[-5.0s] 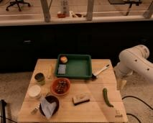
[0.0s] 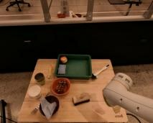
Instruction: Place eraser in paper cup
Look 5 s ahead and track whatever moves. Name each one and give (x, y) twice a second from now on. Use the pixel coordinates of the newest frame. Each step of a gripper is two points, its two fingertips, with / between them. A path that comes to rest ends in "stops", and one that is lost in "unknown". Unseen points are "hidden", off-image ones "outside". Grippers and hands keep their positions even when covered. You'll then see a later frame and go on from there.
robot's right gripper: (115, 109)/(104, 90) (114, 110)/(103, 91) (112, 111)/(100, 92) (111, 111)/(98, 93) (109, 110)/(96, 92) (108, 108)/(95, 91) (108, 107)/(94, 91) (102, 102)/(90, 86) (97, 100)/(86, 85) (92, 101)/(82, 86) (89, 102)/(80, 87)

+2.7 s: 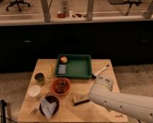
robot's right gripper: (108, 108)/(95, 91) (106, 105)/(93, 89) (100, 100)/(88, 85) (94, 101)/(84, 85) (91, 102)/(82, 86) (87, 103)/(79, 88) (83, 104)/(75, 90) (84, 105)/(77, 92) (82, 101)/(79, 97) (81, 97)/(80, 97) (81, 95)/(80, 94)

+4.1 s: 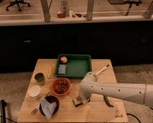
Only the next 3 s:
wooden eraser with black felt: (82, 100) (83, 99) (81, 97) (79, 96) (78, 94) (76, 92) (74, 90)
robot's right gripper: (81, 100)/(80, 98) (81, 97)/(81, 96) (81, 94)/(80, 93) (81, 92)/(80, 91) (78, 90)/(77, 89) (76, 89)/(75, 88) (73, 88)/(72, 87)

